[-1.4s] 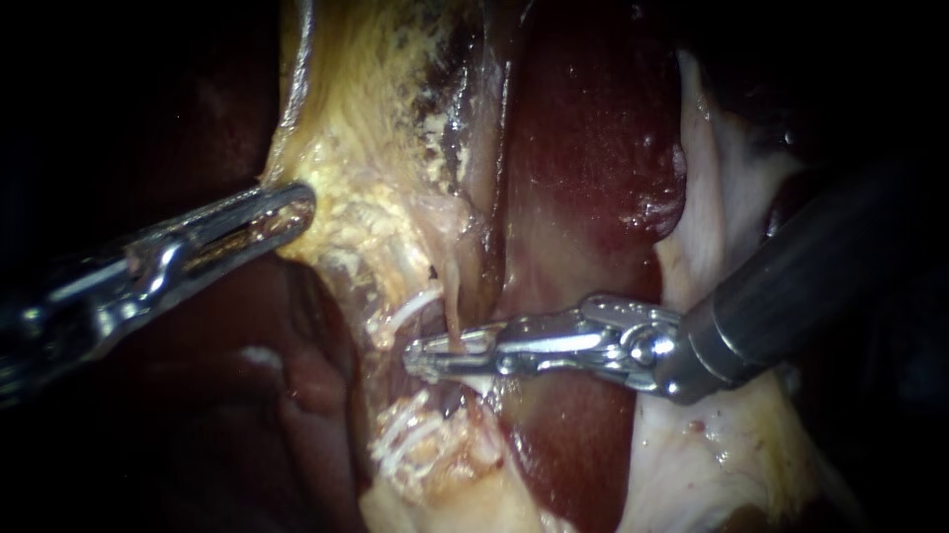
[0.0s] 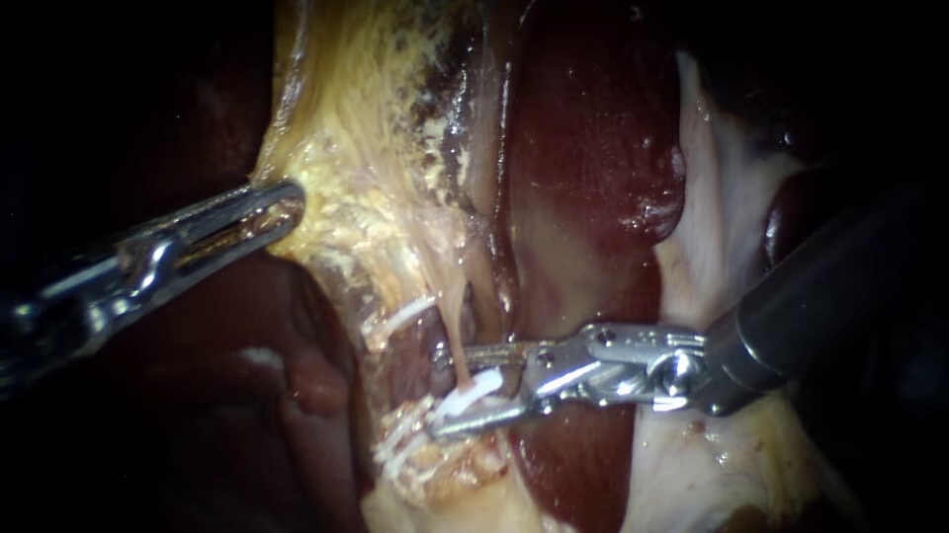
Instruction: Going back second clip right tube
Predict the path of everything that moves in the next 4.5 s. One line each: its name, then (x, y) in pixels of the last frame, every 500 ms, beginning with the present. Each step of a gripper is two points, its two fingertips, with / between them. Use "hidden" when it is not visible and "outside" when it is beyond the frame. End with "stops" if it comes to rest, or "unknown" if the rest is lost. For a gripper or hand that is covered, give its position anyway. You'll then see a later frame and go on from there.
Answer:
white surgical clip: (469, 392) (464, 389) (460, 385) (457, 381) (454, 377) (455, 373) (455, 372) (460, 373) (472, 375) (484, 377)
yellowish gallbladder: (387, 139) (386, 139) (384, 139) (383, 138) (382, 137) (380, 136) (379, 136) (389, 137) (415, 138) (441, 139)
left gripper: (302, 190)/(301, 207) (301, 190)/(300, 207) (300, 190)/(298, 207) (299, 188)/(297, 206) (298, 186)/(297, 205) (297, 184)/(295, 203) (296, 184)/(294, 203) (316, 186)/(316, 204) (369, 191)/(371, 208) (422, 196)/(426, 212)
right gripper: (434, 357)/(432, 432) (432, 354)/(432, 429) (430, 351)/(432, 425) (427, 346)/(434, 425) (423, 342)/(436, 425) (427, 342)/(443, 428) (509, 291)/(521, 383) (558, 257)/(568, 354) (558, 249)/(569, 347) (558, 240)/(569, 340)

